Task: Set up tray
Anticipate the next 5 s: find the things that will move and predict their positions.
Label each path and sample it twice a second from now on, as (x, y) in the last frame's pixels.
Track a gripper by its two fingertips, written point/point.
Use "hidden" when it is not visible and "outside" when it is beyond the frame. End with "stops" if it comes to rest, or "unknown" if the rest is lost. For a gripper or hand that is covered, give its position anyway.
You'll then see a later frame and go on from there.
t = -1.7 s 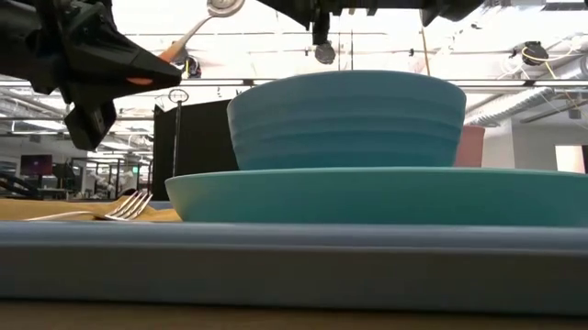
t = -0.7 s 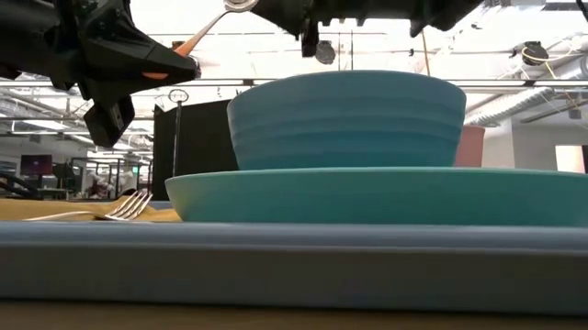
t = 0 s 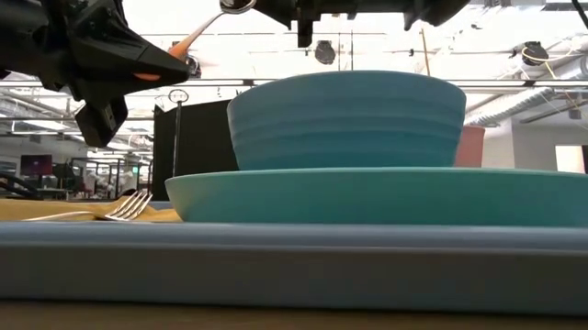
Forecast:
spoon with orange handle: (198, 33) (194, 27) (191, 24) hidden (177, 2) (193, 19) (142, 65) (118, 122) (94, 179) (103, 185) (104, 186)
robot's left gripper: (186, 70)/(186, 67) (182, 67)/(181, 60) (169, 52)/(166, 43) outside (61, 29)/outside outside outside outside outside outside outside
robot's right gripper: outside outside outside outside outside (237, 1)/(237, 2) (176, 49)/(176, 50) (142, 87)/(142, 88) (145, 136)/(146, 137) (154, 150)/(154, 152) (155, 153)/(155, 154)

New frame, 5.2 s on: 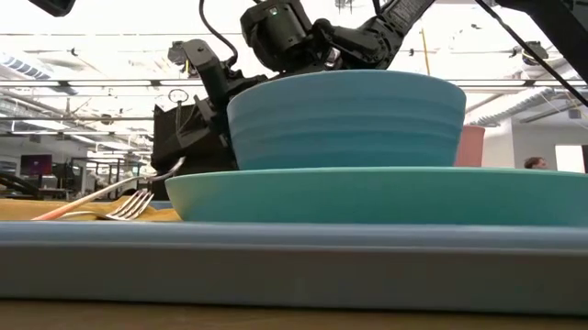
spoon with orange handle: (110, 189) (111, 189) (110, 189) (106, 189) (117, 206) (124, 216) stops
robot's right gripper: (158, 159)/(159, 161) (157, 157)/(158, 159) (154, 155)/(159, 162) (148, 142)/(154, 150) (147, 136)/(152, 142) (143, 90)/(148, 98) (264, 33)/(265, 35) (352, 113)/(355, 115) (372, 169)/(382, 173) (394, 194)/(402, 195) (395, 199)/(403, 201)

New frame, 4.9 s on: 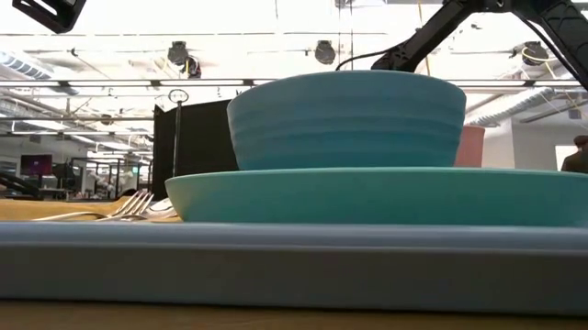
robot's right gripper: (392, 195)/(401, 197) (401, 214)/(410, 215) (405, 216)/(407, 217) (386, 193)/(388, 194) (358, 145)/(360, 147) (296, 65)/(296, 71) outside outside outside outside outside

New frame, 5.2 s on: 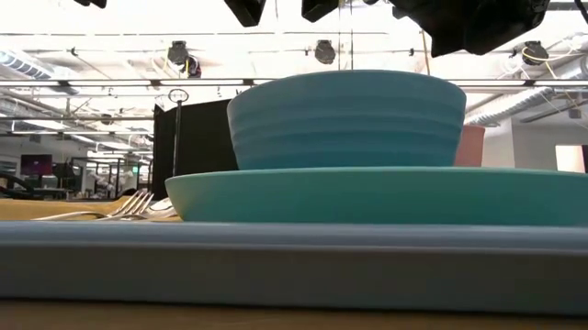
knife with yellow handle: hidden hidden hidden hidden hidden (274, 0) (259, 9) (240, 21) (230, 32) (227, 36) (223, 33)
robot's left gripper: outside outside outside outside outside outside (264, 20)/(264, 12) (226, 70)/(228, 65) (213, 97)/(214, 92) (213, 94)/(215, 90) (206, 87)/(208, 83)

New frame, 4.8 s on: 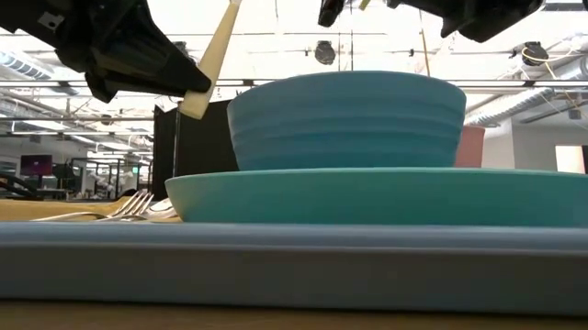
knife with yellow handle: (223, 33) (222, 33) (229, 36) (231, 36) (232, 37) (238, 53) (241, 49) (241, 26) stops
robot's left gripper: (207, 88)/(209, 84) (206, 88)/(208, 84) (211, 91)/(213, 87) (215, 92)/(216, 88) (215, 91)/(217, 87) (215, 93)/(219, 80) (186, 81)/(187, 76) (195, 142)/(195, 142) (197, 163)/(197, 163) (201, 184)/(201, 184) (200, 204)/(200, 204)

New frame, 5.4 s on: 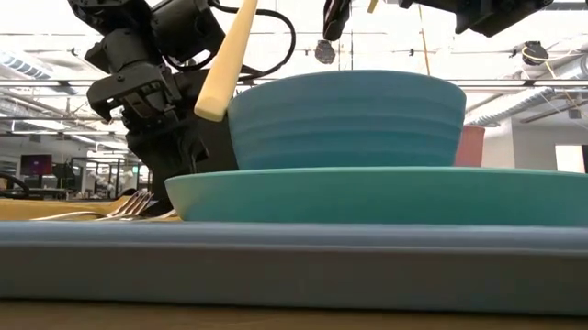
knife with yellow handle: (242, 26) (242, 26) (230, 28) (191, 38) (99, 78) (99, 112) (106, 130) (113, 146) (116, 159) (119, 171) (129, 177)
robot's left gripper: (195, 207)/(195, 207) (191, 211)/(191, 211) (209, 177)/(209, 177) (207, 57)/(206, 55) outside outside outside outside stops
robot's right gripper: outside outside outside outside outside (162, 8)/(162, 8) (165, 35)/(165, 35) (170, 57)/(170, 57) (179, 84)/(179, 84) (190, 108)/(190, 108) (200, 127)/(201, 127)

